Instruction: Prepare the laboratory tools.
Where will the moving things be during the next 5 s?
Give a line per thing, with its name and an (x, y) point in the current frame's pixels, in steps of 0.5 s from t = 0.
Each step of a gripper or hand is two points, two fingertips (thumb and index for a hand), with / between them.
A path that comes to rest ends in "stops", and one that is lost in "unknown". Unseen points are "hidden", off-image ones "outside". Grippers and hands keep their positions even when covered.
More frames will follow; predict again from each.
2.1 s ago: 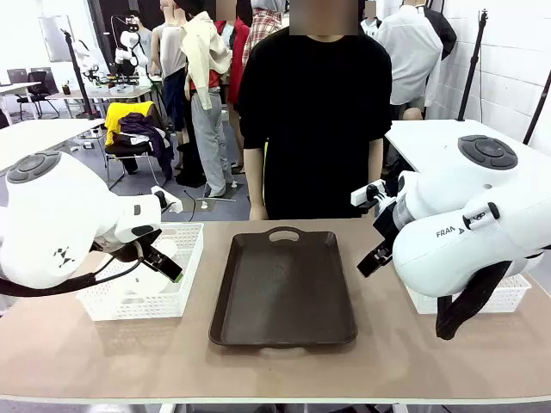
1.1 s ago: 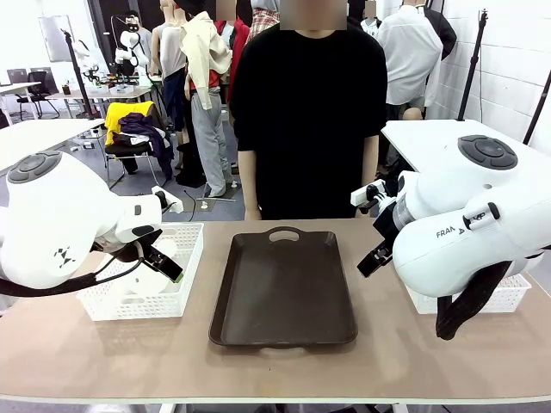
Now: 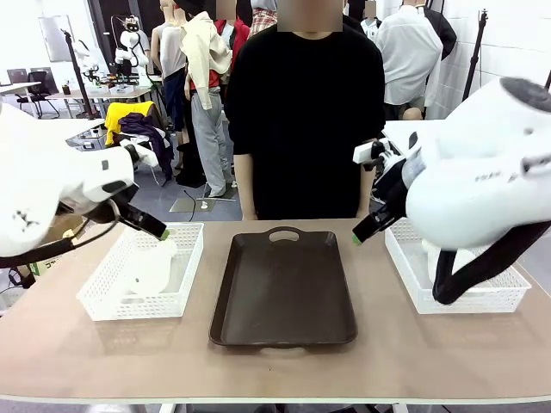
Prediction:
hand on the left: (257, 230)/(251, 240) (257, 230)/(251, 240) (258, 230)/(252, 241) (261, 230)/(255, 241) (266, 230)/(260, 240) (270, 230)/(264, 240) (272, 229)/(266, 240) (272, 229)/(266, 239) (274, 227)/(268, 237) (271, 227)/(265, 237) (268, 227)/(262, 237)
hand on the right: (356, 223)/(362, 234) (357, 223)/(362, 235) (358, 225)/(363, 236) (374, 221)/(381, 229) (401, 213)/(411, 216) (428, 205)/(440, 204) (423, 200)/(438, 207) (412, 196)/(429, 213) (413, 198)/(430, 214) (410, 196)/(426, 212) (406, 192)/(422, 209)
robot's left gripper: (165, 238)/(135, 223) (159, 207)/(142, 215) (126, 184)/(131, 210) (123, 172)/(141, 206) (134, 177)/(148, 209) stops
robot's right gripper: (387, 222)/(356, 240) (401, 207)/(377, 206) (412, 211)/(401, 194) (419, 204)/(423, 179) (424, 217)/(423, 184) (416, 221)/(410, 186) (417, 221)/(411, 186) (417, 221)/(411, 186) (417, 221)/(411, 186) (417, 221)/(411, 186) (421, 225)/(414, 192)

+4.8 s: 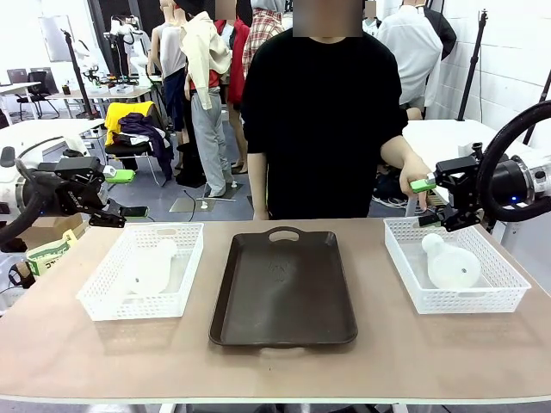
hand on the right: (407, 194)/(424, 210) (404, 190)/(419, 206) (403, 191)/(419, 207) (403, 191)/(418, 207) (405, 192)/(420, 207) (410, 190)/(422, 205) (400, 201)/(410, 206) (380, 220)/(387, 231) (372, 224)/(377, 235) stops
robot's right gripper: (418, 223)/(412, 189) (441, 219)/(429, 188) (475, 193)/(445, 178) (474, 208)/(433, 209) (462, 220)/(424, 223) (462, 234)/(427, 239) (456, 239)/(422, 241) (452, 244)/(419, 245) (449, 252)/(422, 253) (445, 253)/(427, 254) (445, 253)/(427, 254)

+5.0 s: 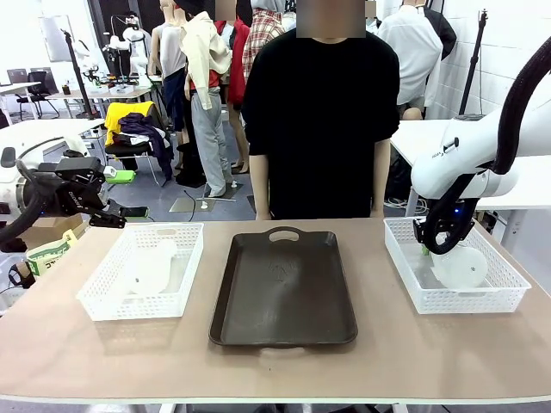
translucent white conical flask: (456, 262) (461, 251) (465, 240) (469, 229) (470, 228) (470, 228) (470, 228) (470, 227) (460, 219) (416, 200) (355, 206)
hand on the left: (271, 230)/(265, 240) (272, 228)/(266, 238) (273, 226)/(267, 237) (274, 224)/(268, 235) (294, 200)/(293, 210) (300, 185)/(298, 193) (292, 200)/(281, 213) (287, 205)/(274, 220) (286, 204)/(273, 219) (280, 202)/(266, 216) (257, 197)/(243, 205)
robot's right gripper: (445, 253)/(427, 254) (445, 253)/(427, 254) (446, 253)/(427, 254) (456, 222)/(436, 224) (455, 216)/(434, 217) (455, 218)/(435, 219) (455, 218)/(435, 219) (455, 218)/(435, 219) (444, 206)/(425, 210) (386, 183)/(371, 192) (329, 196)/(318, 206)

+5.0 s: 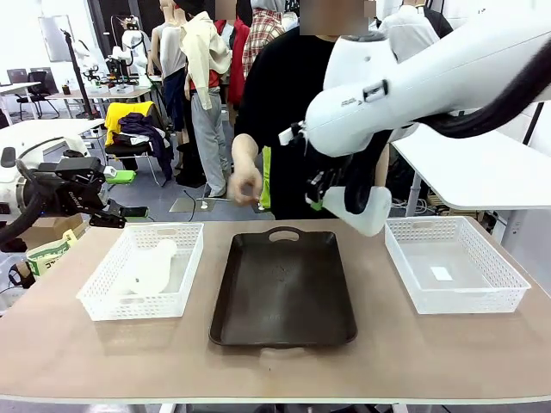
translucent white conical flask: (355, 206) (334, 221) (331, 223) (331, 223) (331, 223) (331, 223) (331, 223) (331, 223) (331, 223) (331, 223) (316, 212)
hand on the left: (257, 197)/(243, 205) (238, 155)/(218, 125) (248, 145)/(225, 105) (246, 156)/(229, 110) (242, 165)/(232, 118) (233, 181)/(212, 142) (236, 189)/(207, 202) (237, 181)/(231, 205) (233, 189)/(231, 215) (230, 199)/(207, 197) (261, 206)/(247, 209)
robot's right gripper: (329, 196)/(318, 206) (307, 217)/(297, 227) (306, 219)/(297, 229) (306, 219)/(296, 229) (306, 219)/(296, 229) (306, 219)/(296, 229) (306, 219)/(296, 229) (306, 219)/(296, 229) (306, 219)/(296, 229) (306, 219)/(296, 229) (297, 213)/(289, 224)

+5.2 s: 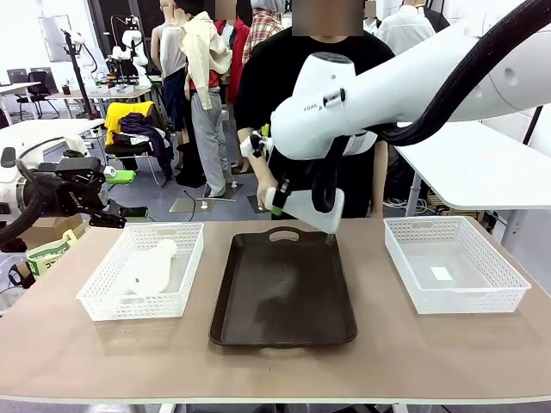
translucent white conical flask: (308, 206) (266, 192) (268, 194) (271, 197) (272, 201) (270, 212) (267, 223) (268, 232) (266, 237) (261, 241) (262, 240)
hand on the left: (276, 209)/(269, 217) (261, 223)/(254, 234) (255, 224)/(248, 236) (249, 226)/(243, 237) (244, 227)/(239, 238) (245, 227)/(240, 238) (247, 226)/(241, 238) (248, 227)/(242, 238) (245, 228)/(239, 239) stops
hand on the right: (370, 221)/(375, 232) (368, 221)/(374, 232) (360, 221)/(365, 233) (351, 222)/(356, 233) (344, 222)/(349, 233) (345, 221)/(350, 232) (346, 221)/(351, 232) (347, 220)/(352, 231) (344, 221)/(349, 232) stops
robot's right gripper: (282, 202)/(276, 213) (233, 173)/(230, 185) (240, 177)/(238, 187) (247, 174)/(244, 184) (247, 177)/(244, 186) (241, 181)/(240, 190) (242, 195)/(244, 205) (250, 207)/(252, 216) (252, 207)/(253, 216) (258, 208)/(258, 222) (262, 205)/(262, 218)

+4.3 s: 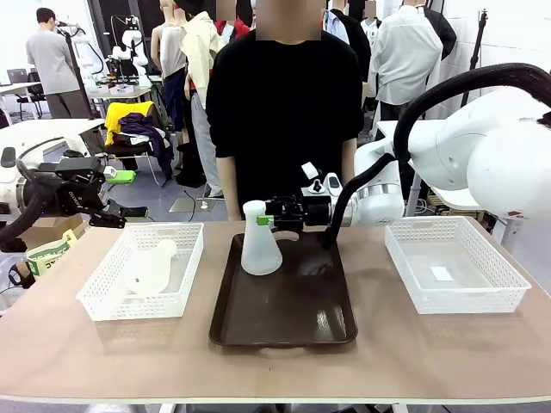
hand on the left: (243, 229)/(237, 240) (242, 229)/(236, 241) (242, 230)/(236, 241) (241, 231)/(235, 242) (241, 231)/(235, 242) (242, 231)/(236, 242) (244, 226)/(238, 237) (247, 221)/(240, 233) (227, 209)/(215, 223) (207, 197)/(190, 213) (200, 198)/(181, 212)
hand on the right: (341, 221)/(346, 232) (340, 221)/(345, 233) (340, 222)/(345, 233) (339, 222)/(344, 233) (340, 222)/(345, 233) (341, 222)/(346, 233) (346, 221)/(351, 232) (351, 219)/(356, 231) (359, 219)/(365, 231) (368, 219)/(373, 231) (370, 221)/(376, 232)
robot's right gripper: (255, 207)/(256, 219) (261, 207)/(260, 221) (262, 202)/(262, 215) (263, 205)/(263, 218) (263, 205)/(263, 218) (281, 200)/(280, 213) (348, 181)/(339, 195) (406, 178)/(391, 189) (407, 176)/(395, 188) (412, 178)/(399, 189) (412, 178)/(399, 189)

